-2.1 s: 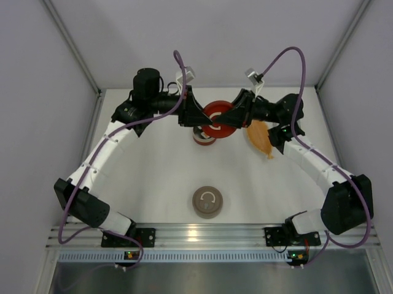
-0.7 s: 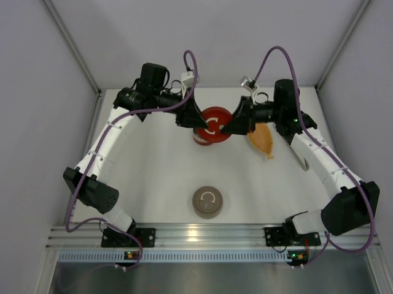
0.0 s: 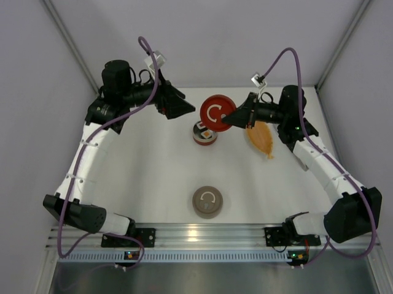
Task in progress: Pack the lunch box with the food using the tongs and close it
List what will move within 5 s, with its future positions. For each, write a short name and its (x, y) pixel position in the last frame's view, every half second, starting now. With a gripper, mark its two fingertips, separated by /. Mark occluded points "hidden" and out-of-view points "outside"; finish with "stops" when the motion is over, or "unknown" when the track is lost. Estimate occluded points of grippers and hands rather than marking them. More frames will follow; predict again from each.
red round lid: (218, 113) (218, 112) (217, 112) (216, 112) (215, 112) (214, 105) (214, 99) (213, 93) (213, 91) (213, 94) (212, 97)
robot's left gripper: (186, 96)/(195, 107) (209, 109)/(219, 122) (205, 104)/(219, 118) (208, 107)/(220, 119) (224, 115)/(227, 126) (204, 87)/(216, 106) (193, 96)/(205, 123) (203, 95)/(214, 124) (199, 88)/(213, 115) (200, 90)/(213, 117) (202, 92)/(213, 119)
robot's right gripper: (222, 119)/(223, 118) (221, 116)/(222, 115) (219, 119)/(220, 118) (218, 119)/(219, 118) (216, 117)/(217, 116) (216, 98)/(217, 97) (223, 85)/(225, 82) (217, 97)/(220, 93) (217, 97)/(220, 93) (216, 101)/(219, 97) (215, 102)/(218, 98)

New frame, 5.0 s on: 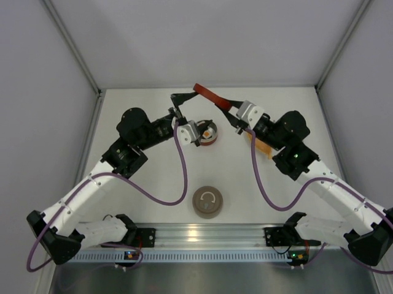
red round lid: (212, 97) (211, 94) (211, 90) (209, 88) (207, 89) (207, 89) (207, 88) (208, 86) (208, 86) (209, 89) (213, 97)
robot's left gripper: (202, 93)/(213, 120) (204, 119)/(207, 145) (199, 95)/(211, 117) (204, 91)/(216, 110) (205, 92)/(214, 103) (202, 90)/(209, 99) (203, 91)/(209, 99) (204, 91)/(209, 99) (205, 93)/(208, 97) (206, 93)/(206, 94) (210, 94)/(210, 94)
robot's right gripper: (215, 102)/(218, 98) (214, 100)/(217, 95) (213, 94)/(217, 90) (213, 95)/(216, 91) (210, 98)/(213, 93) (210, 98)/(213, 94) (210, 96)/(213, 92) (210, 95)/(213, 91) (209, 98)/(212, 94) (206, 105)/(210, 98) (244, 96)/(265, 83)

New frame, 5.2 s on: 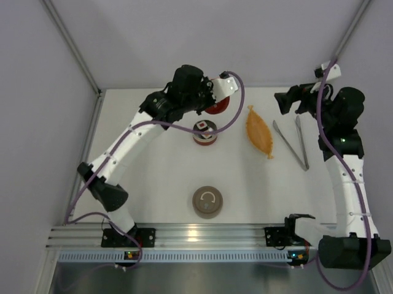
red round lid: (215, 100) (202, 118) (198, 127) (201, 130) (204, 130) (205, 132) (189, 157) (186, 162) (182, 167) (178, 173) (177, 176)
red round lunch container: (205, 134) (205, 134) (205, 134) (205, 134) (205, 134) (205, 135) (189, 160) (186, 165) (183, 170) (179, 175) (177, 178)
robot's left gripper: (210, 97)/(210, 98) (200, 116)/(200, 116) (196, 125)/(197, 126) (200, 127)/(200, 127) (206, 128)/(206, 128) (207, 130)/(207, 130) (189, 156)/(189, 156) (186, 161)/(187, 163) (185, 162)/(185, 163) (177, 171)/(177, 172) (175, 174)/(175, 176)
robot's right gripper: (275, 93)/(299, 85) (282, 111)/(302, 106) (279, 116)/(296, 110) (279, 117)/(296, 113) (278, 119)/(295, 114) (277, 120)/(294, 116) (276, 121)/(292, 117) (275, 124)/(291, 121) (274, 129)/(290, 125) stops

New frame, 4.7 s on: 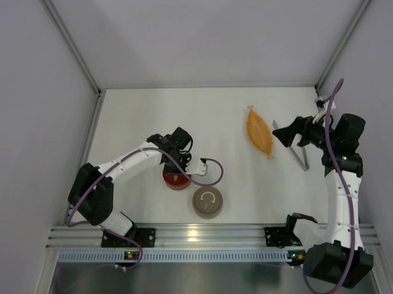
red round lid: (177, 175) (177, 177) (177, 179) (177, 179) (177, 179) (177, 179) (177, 179) (176, 180) (176, 188) (176, 199) (176, 204)
red round lunch container: (177, 177) (177, 179) (177, 181) (177, 181) (177, 181) (177, 181) (177, 181) (177, 182) (176, 191) (176, 202) (176, 206)
robot's left gripper: (176, 172)/(176, 173) (176, 173)/(175, 178) (174, 177)/(171, 183) (175, 183)/(175, 183) (173, 191)/(173, 191) (178, 175)/(176, 187) (180, 161)/(180, 171) (180, 159)/(180, 166) (175, 175)/(175, 179) (177, 175)/(177, 193) (172, 134)/(183, 152)

